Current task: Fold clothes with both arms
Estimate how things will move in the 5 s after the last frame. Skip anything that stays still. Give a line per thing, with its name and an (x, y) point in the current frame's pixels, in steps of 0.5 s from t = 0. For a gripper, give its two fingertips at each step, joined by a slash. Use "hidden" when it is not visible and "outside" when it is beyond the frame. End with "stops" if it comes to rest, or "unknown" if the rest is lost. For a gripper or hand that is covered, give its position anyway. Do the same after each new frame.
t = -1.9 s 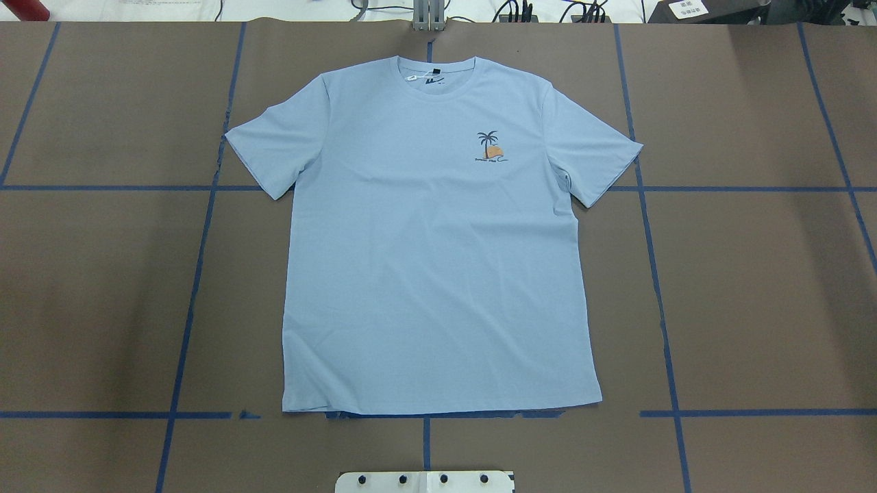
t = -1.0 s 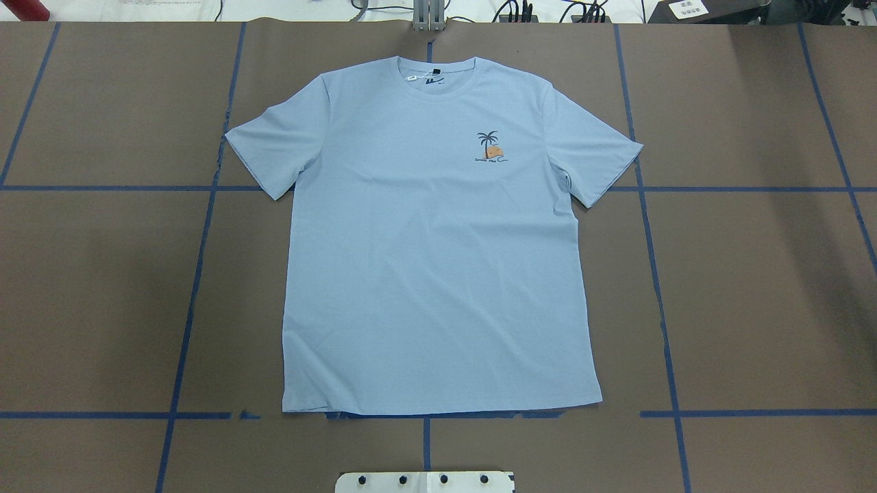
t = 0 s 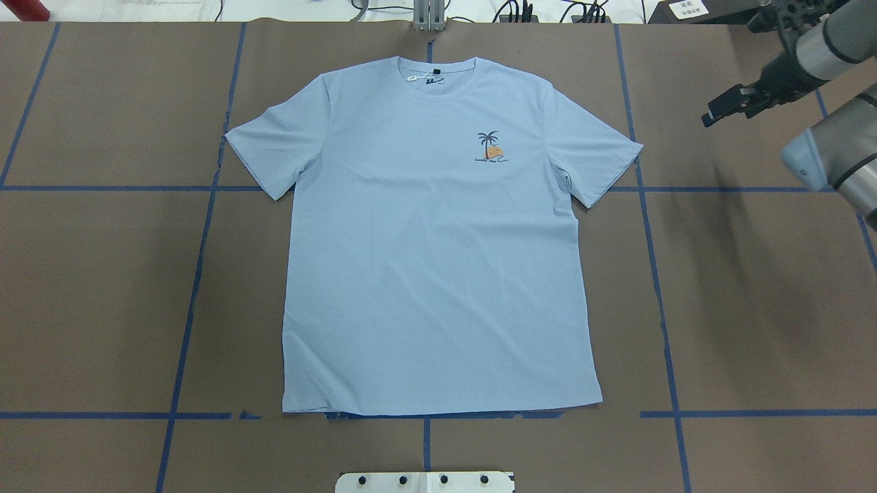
robot's left gripper: outside outside outside outside outside outside outside outside outside outside/(30, 22) (124, 58)/(173, 63)
robot's right gripper: (704, 124)/(743, 116) (642, 143)/(681, 135) (618, 153)/(658, 145) (616, 152)/(652, 144) (625, 154)/(641, 150) (624, 145)/(625, 145) (575, 134)/(576, 134) (498, 123)/(499, 123) (479, 109)/(489, 107) (465, 109)/(508, 102) (508, 97)/(559, 98)

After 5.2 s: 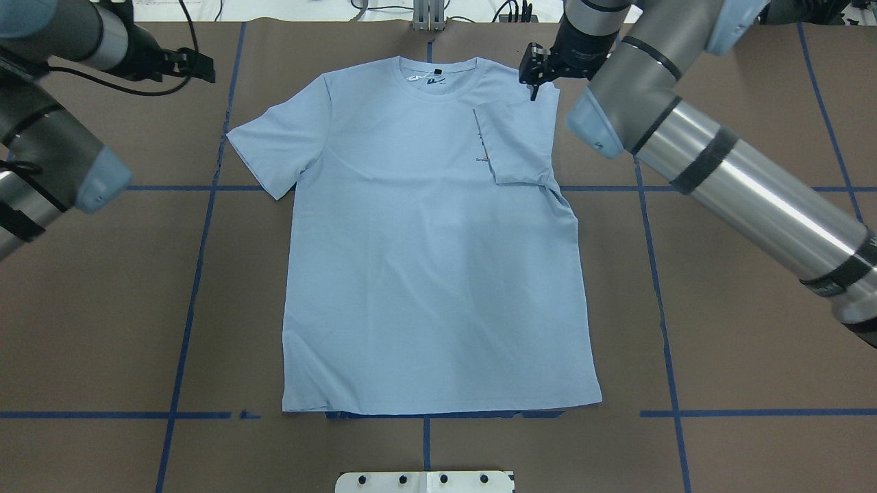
robot's left gripper: (164, 77)/(213, 79) (213, 119)/(256, 117) (218, 136)/(261, 135) (223, 139)/(260, 138) (235, 135)/(258, 134) (258, 126)/(260, 126) (328, 107)/(329, 107) (383, 114)/(384, 114) (371, 111)/(403, 105) (349, 136)/(395, 133) (294, 159)/(345, 164)
robot's right gripper: (535, 98)/(587, 102) (578, 107)/(633, 113) (578, 112)/(633, 117) (578, 113)/(632, 118) (578, 114)/(633, 118) (581, 116)/(635, 121) (583, 118)/(637, 123) (583, 120)/(637, 125) (581, 121)/(634, 126) (573, 162)/(625, 167) (554, 268)/(606, 276)

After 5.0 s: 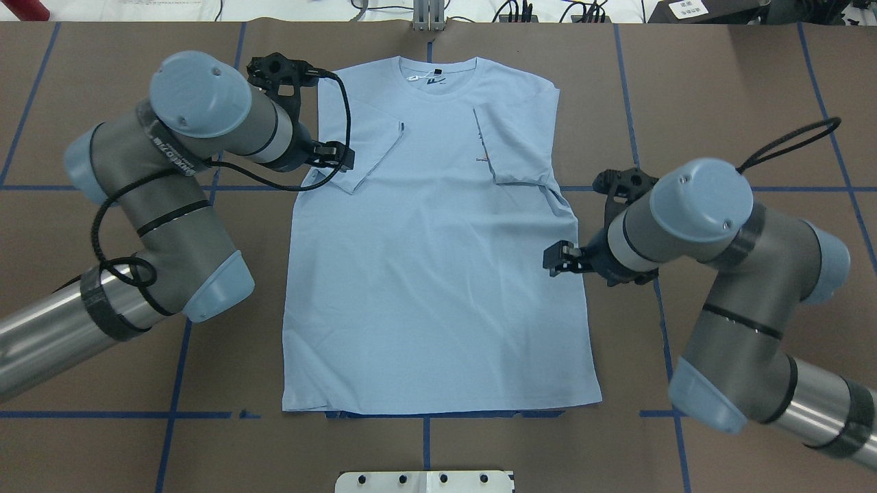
robot's left gripper: (292, 160)/(343, 166) (282, 165)/(335, 172) (280, 165)/(334, 171) (279, 165)/(333, 172) (278, 166)/(332, 172) (278, 172)/(332, 176) (269, 247)/(322, 240) (268, 346)/(322, 336) (269, 385)/(321, 375) (269, 388)/(317, 380) (270, 390)/(314, 382)
robot's right gripper: (554, 272)/(606, 281) (562, 355)/(614, 364) (570, 381)/(621, 388) (571, 388)/(616, 394) (583, 396)/(597, 397) (586, 397)/(587, 397) (583, 390)/(584, 390) (580, 379)/(581, 379) (578, 373)/(579, 373) (580, 369)/(581, 370) (582, 366)/(583, 366)

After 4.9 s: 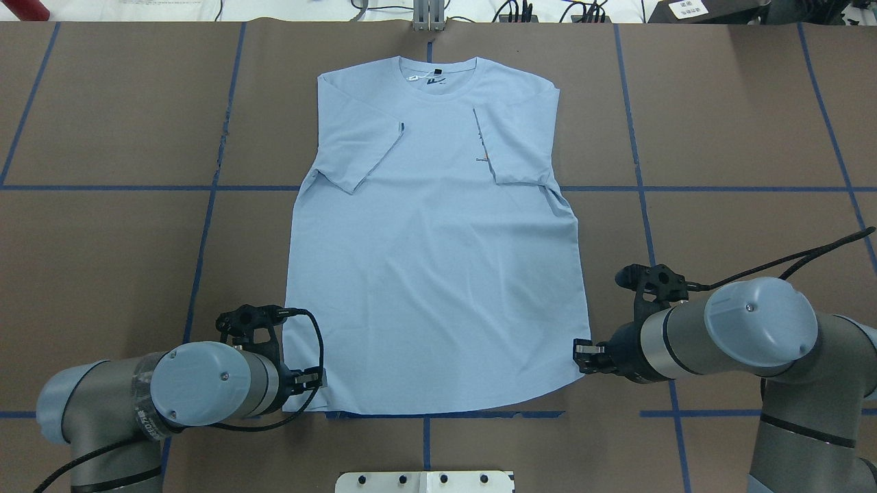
light blue T-shirt: (437, 241) (437, 241) (437, 241) (437, 241) (436, 244) (439, 281) (441, 319) (438, 287) (437, 243) (436, 220) (432, 210)
robot's left gripper: (270, 389)/(314, 381) (270, 394)/(314, 386) (278, 395)/(307, 391) (293, 395)/(297, 394) (287, 398)/(289, 398) (282, 441)/(283, 441) outside (286, 427)/(288, 427) (276, 274)/(278, 274) (279, 192)/(280, 192) (276, 160)/(277, 160)
robot's right gripper: (582, 366)/(583, 367) (582, 366)/(583, 366) (583, 363)/(585, 363) (588, 357)/(589, 357) (597, 355)/(598, 356) (638, 382)/(639, 382) (660, 436)/(661, 436) (637, 352)/(638, 352) (606, 223)/(607, 223) (579, 140)/(580, 141) (553, 102)/(554, 102)

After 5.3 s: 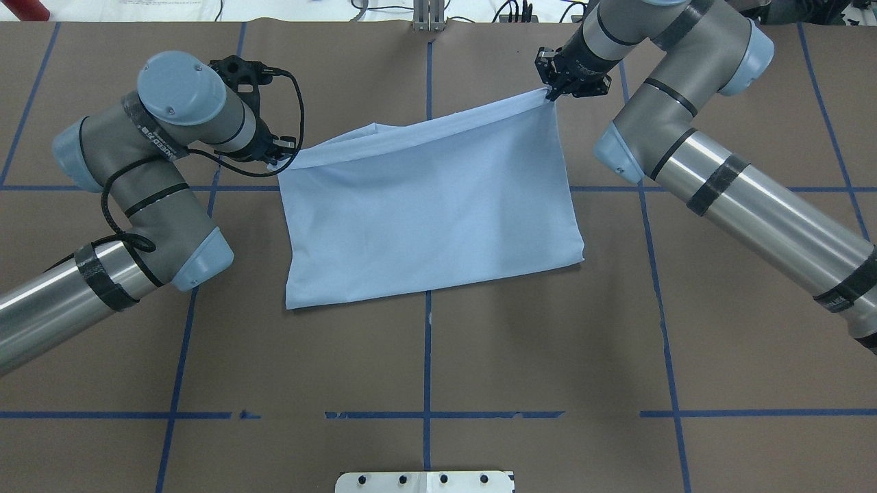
robot's left gripper: (272, 159)/(273, 159) (275, 157)/(276, 157) (270, 149)/(271, 149) (270, 147)/(271, 147) (271, 148)/(278, 148) (252, 147)/(298, 148) (254, 144)/(303, 145) stops
robot's right gripper: (549, 96)/(550, 97) (545, 95)/(546, 95) (540, 101)/(541, 101) (540, 102)/(541, 102) (538, 103)/(539, 104) (528, 107)/(548, 114) (524, 129)/(568, 144) (545, 203)/(591, 215) (544, 242)/(590, 252) (551, 250)/(587, 257) (568, 255)/(570, 255)

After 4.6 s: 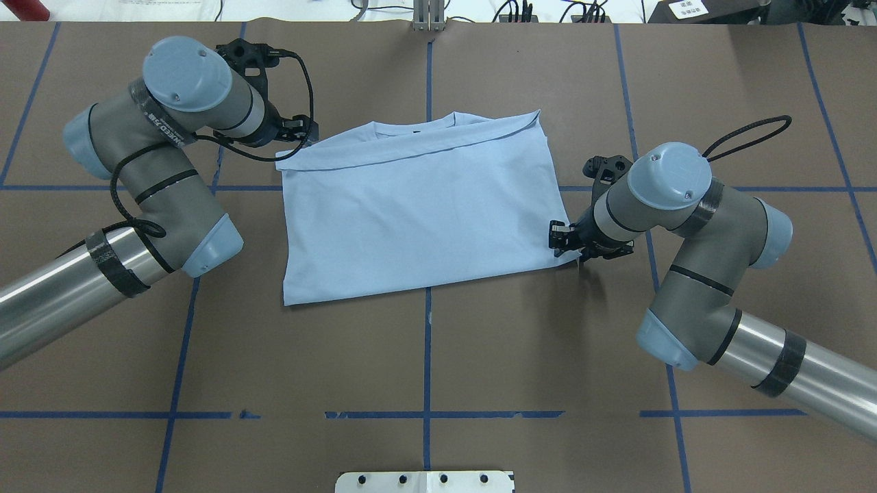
light blue T-shirt: (426, 207) (428, 210) (470, 245) (530, 326) (533, 335) (534, 338) (534, 338) (534, 338) (534, 338) (534, 338) (518, 326)
robot's left gripper: (258, 142)/(307, 141) (259, 141)/(308, 140) (259, 142)/(308, 141) (264, 154)/(313, 152) (276, 157)/(326, 155) (311, 235)/(359, 222) (338, 330)/(383, 306) (344, 346)/(384, 322) (348, 349)/(381, 329) (365, 340)/(367, 339) (355, 288)/(357, 287)
robot's right gripper: (555, 252)/(583, 257) (569, 256)/(571, 256) (608, 320)/(610, 320) (646, 461)/(647, 461) (631, 475)/(664, 475) (612, 367)/(667, 375) (623, 291)/(676, 306) (619, 279)/(671, 295) stops

